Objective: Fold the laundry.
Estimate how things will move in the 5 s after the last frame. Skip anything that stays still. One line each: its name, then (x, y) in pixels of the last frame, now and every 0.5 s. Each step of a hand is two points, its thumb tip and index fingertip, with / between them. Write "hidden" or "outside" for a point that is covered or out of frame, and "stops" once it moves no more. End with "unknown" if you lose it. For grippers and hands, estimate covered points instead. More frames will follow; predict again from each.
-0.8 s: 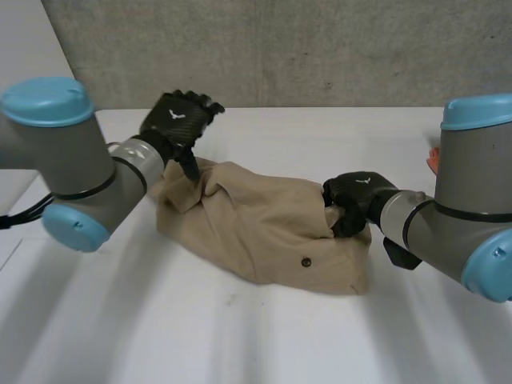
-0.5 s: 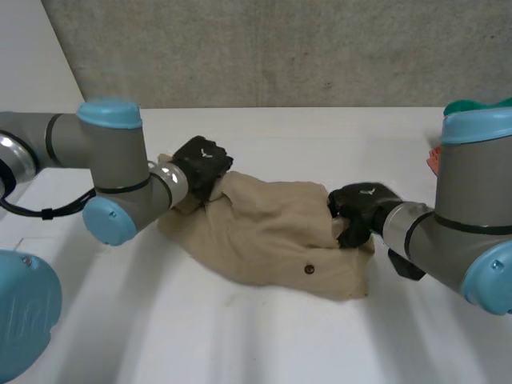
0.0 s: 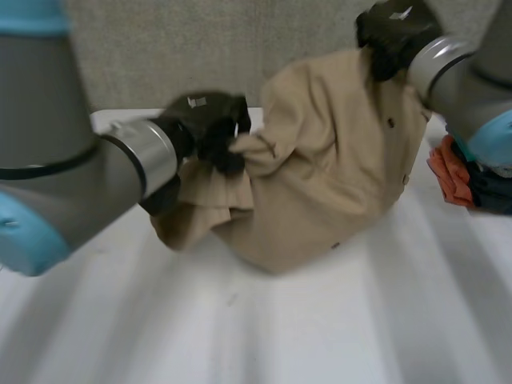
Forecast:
khaki shorts: (299, 165) (259, 170) (250, 178) (250, 178) (225, 131) (258, 179) (260, 216) (260, 216) (260, 208) (284, 232) (317, 196)
left robot hand: (238, 166)/(245, 136) (204, 175)/(202, 117) (172, 201)/(194, 141) (173, 216)/(191, 186) outside (162, 89)/(168, 68) (154, 124)/(152, 57) (177, 296)/(203, 234) (190, 279)/(208, 245) (168, 235)/(197, 191) (205, 225)/(227, 170)
right robot hand: (376, 76)/(362, 44) (310, 102)/(296, 28) (346, 218)/(323, 155) (313, 222)/(305, 200) outside (357, 77)/(352, 56) (350, 141)/(346, 72) (380, 265)/(345, 221) (375, 239)/(353, 217) (399, 234)/(381, 218) (391, 155)/(374, 135)

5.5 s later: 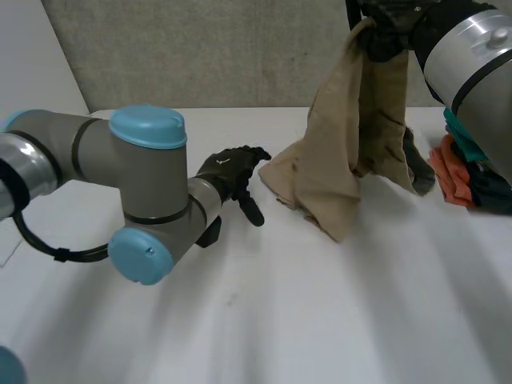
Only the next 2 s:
khaki shorts: (352, 144) (315, 156) (279, 167) (247, 99) (260, 138)
left robot hand: (259, 222)/(269, 158) (219, 164)/(226, 117) (179, 106)/(183, 77) outside (185, 264)/(208, 226)
right robot hand: (372, 54)/(358, 28) (373, 76)/(361, 50) (374, 98)/(364, 72) (381, 61)/(374, 36) (386, 156)/(374, 133)

